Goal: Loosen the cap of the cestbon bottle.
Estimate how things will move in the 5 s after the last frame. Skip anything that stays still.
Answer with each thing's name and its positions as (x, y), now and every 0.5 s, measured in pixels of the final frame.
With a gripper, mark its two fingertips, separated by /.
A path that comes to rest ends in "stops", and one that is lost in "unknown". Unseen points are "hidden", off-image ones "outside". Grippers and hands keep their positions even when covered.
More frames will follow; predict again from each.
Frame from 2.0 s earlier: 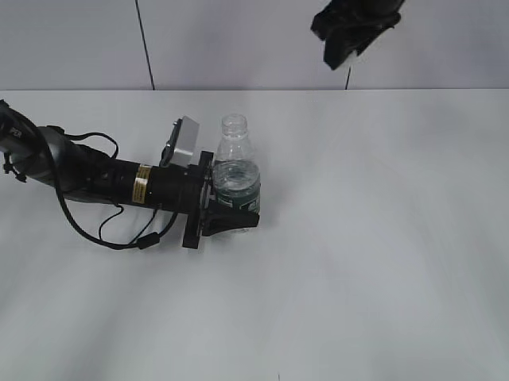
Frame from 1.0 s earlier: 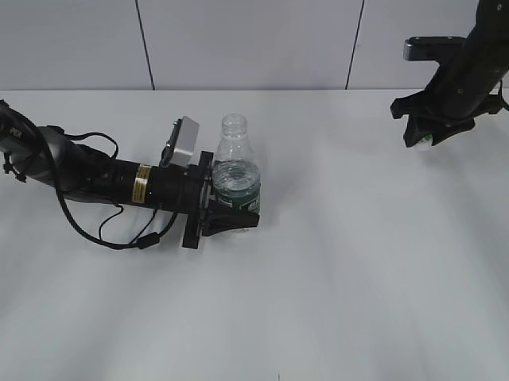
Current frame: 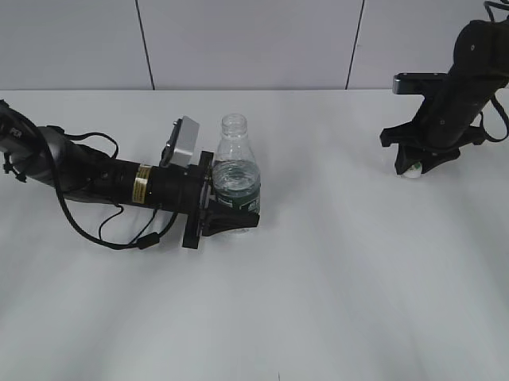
robot's left gripper: (261, 198)/(259, 220) (261, 198)/(259, 220) (261, 198)/(259, 220) (261, 198)/(259, 220) (260, 199)/(259, 223) (259, 188)/(258, 217) (260, 159)/(262, 182) (261, 124)/(264, 144) (257, 72)/(267, 85) (221, 44)/(245, 46) (186, 26)/(210, 25)
robot's right gripper: (400, 171)/(417, 169) (400, 172)/(417, 171) (396, 173)/(421, 171) (401, 155)/(428, 152) (407, 138)/(435, 136) (407, 139)/(436, 136) (408, 140)/(437, 137) (412, 140)/(440, 137) (425, 127)/(455, 124) (438, 83)/(471, 81) (450, 93)/(486, 85)

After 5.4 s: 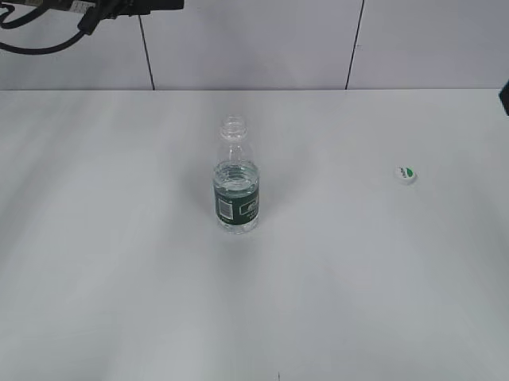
robot's left gripper: (159, 3)/outside outside outside outside outside outside outside (76, 32)/(111, 24) (4, 30)/(50, 27) (3, 106)/(47, 108) outside

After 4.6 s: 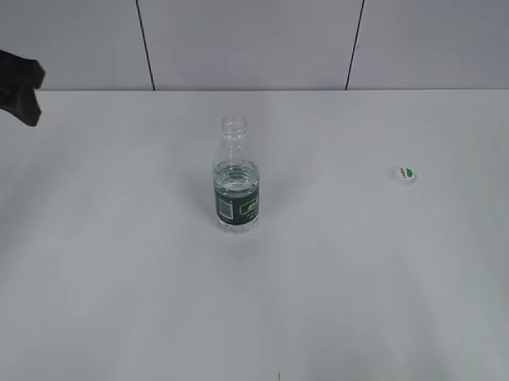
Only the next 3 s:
robot's left gripper: outside/(28, 111) outside outside stops

